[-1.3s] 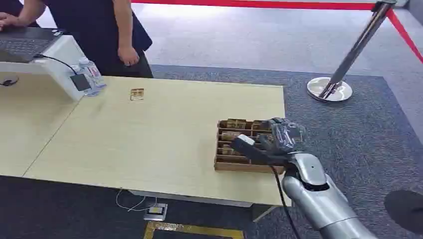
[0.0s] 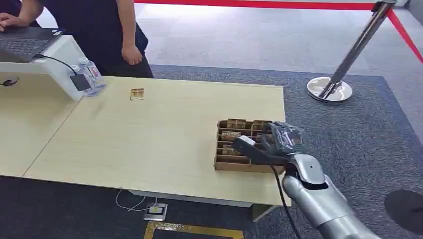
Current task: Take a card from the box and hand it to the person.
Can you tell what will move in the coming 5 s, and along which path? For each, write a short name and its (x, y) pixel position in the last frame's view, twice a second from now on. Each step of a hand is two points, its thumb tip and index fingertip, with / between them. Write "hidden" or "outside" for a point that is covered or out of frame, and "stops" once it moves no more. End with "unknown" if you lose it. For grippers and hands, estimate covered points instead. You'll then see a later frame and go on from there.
gold-brown patterned card: (265, 138) (265, 137) (265, 135) (267, 133) (270, 123) (268, 94) (204, 73) (189, 78) (174, 83) (157, 87) (139, 90)
five-fingered robot hand: (262, 137)/(268, 127) (266, 137)/(269, 130) (269, 137)/(270, 133) (271, 136)/(272, 131) (275, 125)/(276, 120) (275, 96)/(273, 92) (210, 75)/(206, 71) (193, 81)/(188, 70) (176, 87)/(169, 69) (190, 99)/(190, 72) (223, 116)/(237, 78)
human hand on the right: (126, 61)/(131, 65) (127, 60)/(132, 64) (128, 59)/(133, 63) (127, 60)/(133, 64) (126, 61)/(132, 64) (135, 63)/(139, 67) (194, 57)/(192, 79) (188, 66)/(185, 83) (183, 75)/(178, 87) (167, 82)/(165, 88) (142, 87)/(148, 88)

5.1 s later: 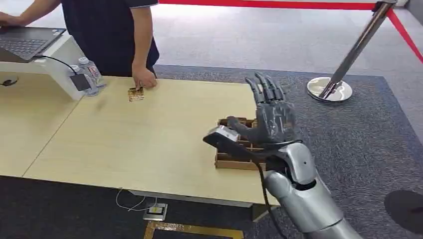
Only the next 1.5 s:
five-fingered robot hand: (229, 119)/(247, 79) (318, 168)/(339, 130) (371, 198)/(395, 161) outside
human hand on the left: (2, 24)/(0, 26) (3, 25)/(0, 27) (6, 25)/(5, 29) (9, 24)/(11, 30)
human hand on the right: (137, 88)/(145, 88) (132, 94)/(141, 94) (131, 85)/(139, 86) (135, 65)/(139, 67)

